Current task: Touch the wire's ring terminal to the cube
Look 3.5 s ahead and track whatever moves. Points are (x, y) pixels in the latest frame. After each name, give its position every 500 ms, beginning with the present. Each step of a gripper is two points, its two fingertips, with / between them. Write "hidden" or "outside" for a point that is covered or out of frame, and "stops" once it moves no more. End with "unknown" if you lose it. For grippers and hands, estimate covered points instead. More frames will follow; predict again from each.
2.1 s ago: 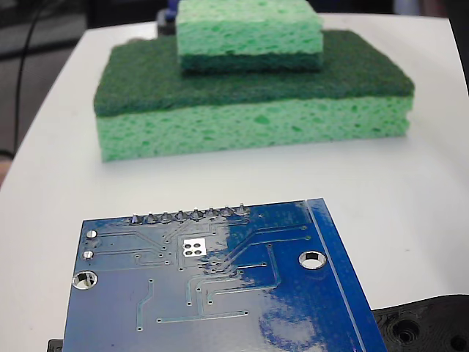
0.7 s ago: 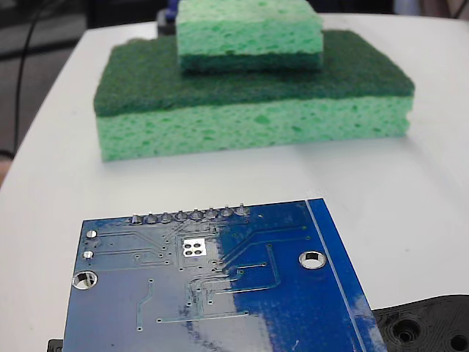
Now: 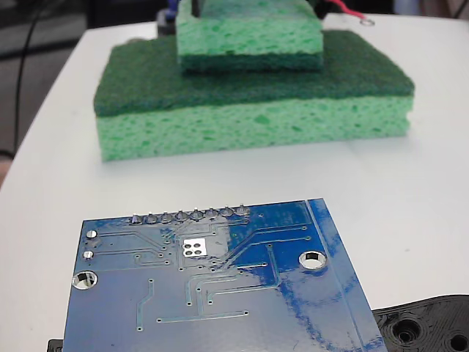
red wire with ring terminal: (350, 11) (340, 29) stops
black robot gripper: (196, 16)/(320, 18) (192, 31)/(314, 32) stops

